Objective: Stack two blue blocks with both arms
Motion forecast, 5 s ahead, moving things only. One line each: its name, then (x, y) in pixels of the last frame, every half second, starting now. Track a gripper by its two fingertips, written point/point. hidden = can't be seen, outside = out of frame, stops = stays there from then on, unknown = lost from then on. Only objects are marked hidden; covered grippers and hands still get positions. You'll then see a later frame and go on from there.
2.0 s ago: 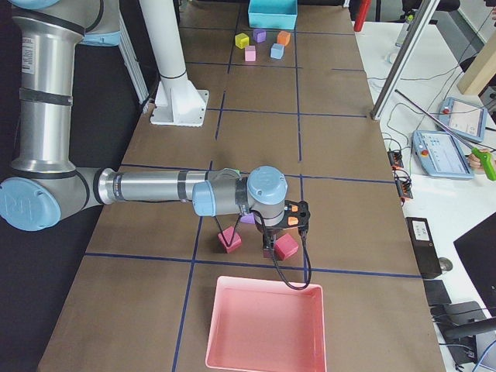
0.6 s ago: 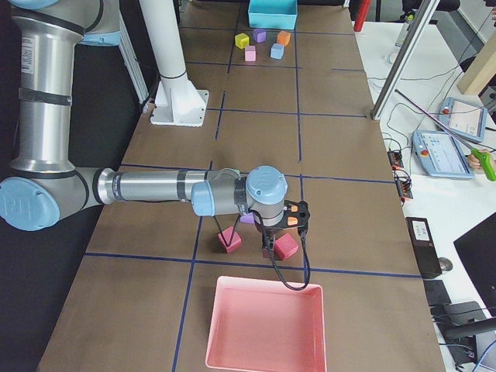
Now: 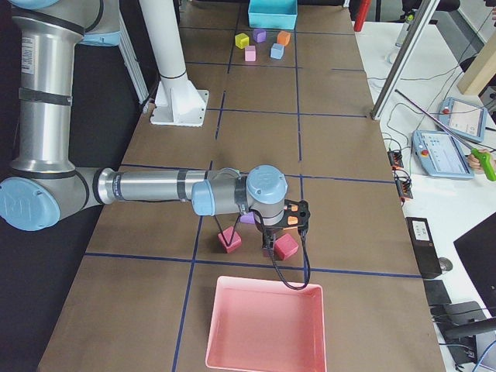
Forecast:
light blue block: hidden hidden hidden (277, 185) (277, 185) (277, 185) (278, 185) (279, 180) (281, 175) (281, 156) (279, 121)
robot's right gripper: (271, 223)/(270, 251) (279, 215)/(278, 242) (293, 186)/(294, 211) (283, 166)/(286, 186) (275, 160)/(281, 178) (272, 166)/(278, 182) (274, 173)/(281, 189) (278, 176)/(284, 191) (280, 177)/(284, 188) (286, 147)/(289, 158) (282, 117)/(283, 125)

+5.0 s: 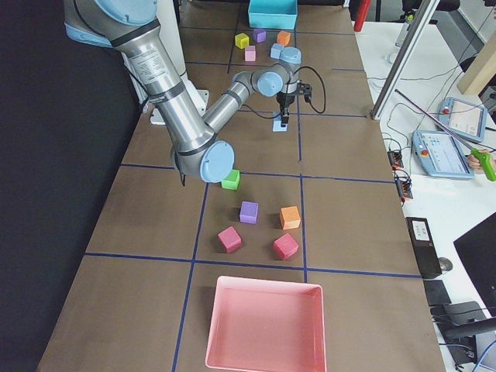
light blue block: (279, 122) (277, 108) stops
robot's left gripper: outside outside outside outside outside outside outside outside outside (281, 12)/(277, 18) (281, 34)/(277, 41)
robot's right gripper: (282, 118)/(283, 127) (280, 104)/(279, 111) (279, 99)/(278, 106) (277, 103)/(276, 109) (277, 102)/(276, 110) (278, 98)/(277, 109) (279, 87)/(277, 99) (278, 70)/(277, 82) (288, 85)/(291, 98) (296, 117)/(304, 132) (296, 137)/(303, 156)

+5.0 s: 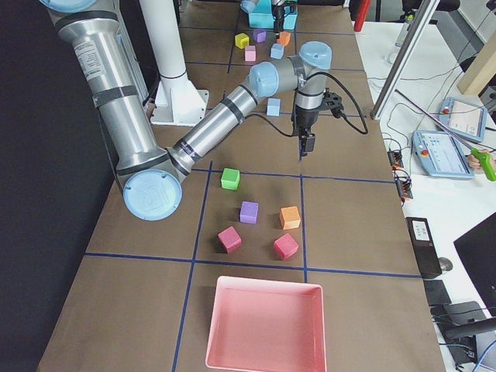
light blue block: (277, 51) (277, 51) (277, 51) (277, 50) (277, 45) (280, 45) (284, 47) (281, 64) (277, 81) (276, 91) (276, 93)
robot's left gripper: (281, 33)/(277, 39) (281, 44)/(278, 51) (280, 49)/(276, 56) (279, 54)/(275, 60) (278, 48)/(276, 52) (283, 42)/(281, 46) (285, 49)/(284, 54) (280, 71)/(280, 76) (278, 88)/(277, 94) (278, 95)/(277, 102) (277, 98)/(276, 104)
robot's right gripper: (296, 136)/(303, 155) (296, 143)/(302, 163) (293, 153)/(299, 173) (293, 167)/(298, 188) (293, 171)/(298, 193) (282, 186)/(286, 210) (275, 214)/(277, 240) (265, 227)/(265, 254) stops

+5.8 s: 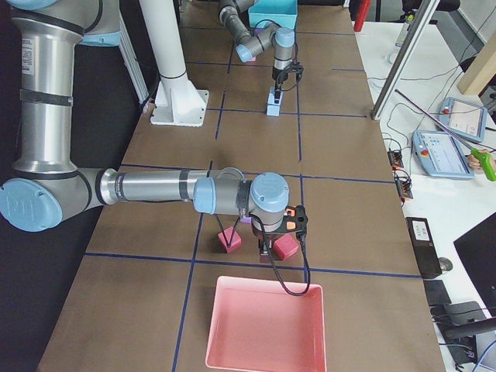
robot's left gripper: (277, 98)/(276, 104) (278, 95)/(277, 104) (278, 92)/(277, 103) (275, 75)/(274, 86) (280, 46)/(277, 56) (287, 14)/(284, 23) outside outside outside outside outside

